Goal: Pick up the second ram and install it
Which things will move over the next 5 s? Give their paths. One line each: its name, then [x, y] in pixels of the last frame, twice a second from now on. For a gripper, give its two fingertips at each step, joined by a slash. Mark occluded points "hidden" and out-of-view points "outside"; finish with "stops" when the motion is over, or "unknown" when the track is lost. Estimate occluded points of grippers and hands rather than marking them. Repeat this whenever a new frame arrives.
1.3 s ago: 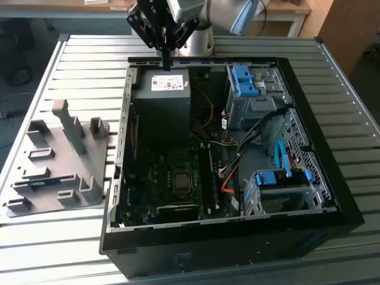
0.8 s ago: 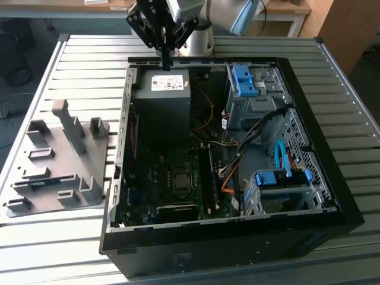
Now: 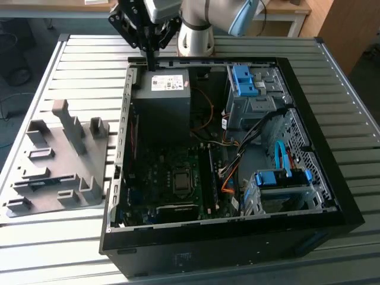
robot gripper: [150, 70]/[154, 70] [143, 70]/[146, 70] [135, 70]/[139, 70] [128, 71]/[132, 71] [121, 71]/[124, 71] [113, 71]/[117, 71] [105, 71]/[109, 71] [99, 71]/[103, 71] [94, 71]/[97, 71] [87, 72]/[90, 72] [80, 72]/[83, 72]

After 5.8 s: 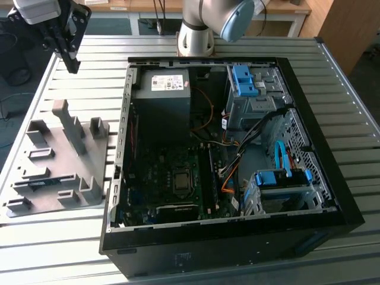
robot gripper: [72, 72]/[75, 72] [66, 72]/[70, 72] [62, 72]/[66, 72] [58, 72]/[61, 72] [54, 72]/[58, 73] [50, 73]/[53, 73] [46, 73]/[50, 73] [42, 73]/[45, 73] [37, 74]/[40, 74] [30, 75]/[33, 75] [22, 78]/[26, 78]

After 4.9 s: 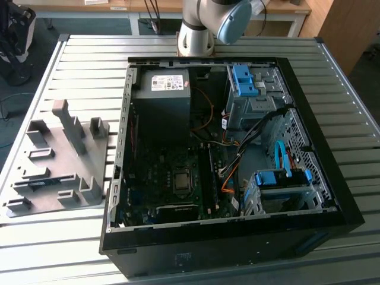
robot gripper: [24, 77]/[27, 77] [20, 84]/[23, 84] [17, 89]/[21, 89] [17, 91]/[21, 91] [18, 93]/[21, 93] [18, 95]/[21, 95] [18, 97]/[22, 97] [20, 100]/[23, 100] [21, 103]/[24, 103] [22, 105]/[25, 105] [23, 108]/[26, 108]

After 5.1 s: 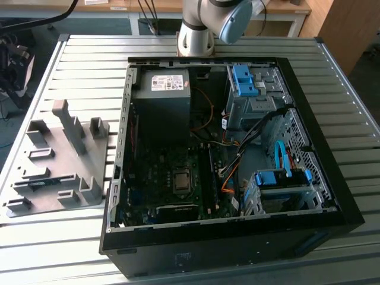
robot gripper: [23, 108]/[27, 108] [24, 110]/[28, 110] [25, 112]/[29, 112] [26, 113]/[29, 114] [27, 115]/[30, 116] [28, 117]/[31, 117] [29, 119]/[32, 119] [30, 121]/[33, 121] [31, 122]/[34, 123] [32, 124]/[35, 125] [33, 125]/[36, 126]

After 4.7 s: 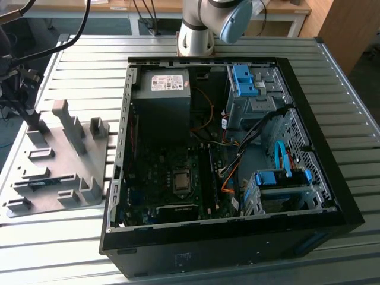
robot gripper: [32, 125]/[36, 125] [33, 126]/[36, 127] [34, 128]/[37, 128] [35, 129]/[39, 130] [36, 130]/[39, 131] [37, 132]/[40, 132] [37, 133]/[41, 133] [38, 134]/[42, 134] [39, 135]/[42, 135] [40, 137]/[43, 138] [41, 140]/[44, 141]

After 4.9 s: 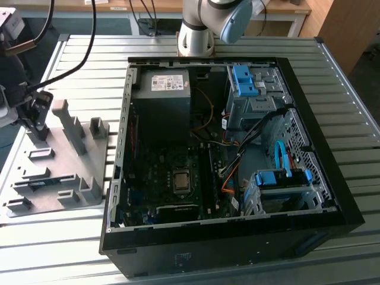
robot gripper: [41, 139]/[44, 140] [40, 144]/[43, 144] [38, 149]/[41, 150] [37, 155]/[40, 155] [37, 158]/[40, 159] [37, 161]/[40, 162] [37, 165]/[40, 166] [38, 168]/[41, 169] [39, 171]/[42, 172] [40, 173]/[43, 173] [41, 175]/[44, 175]

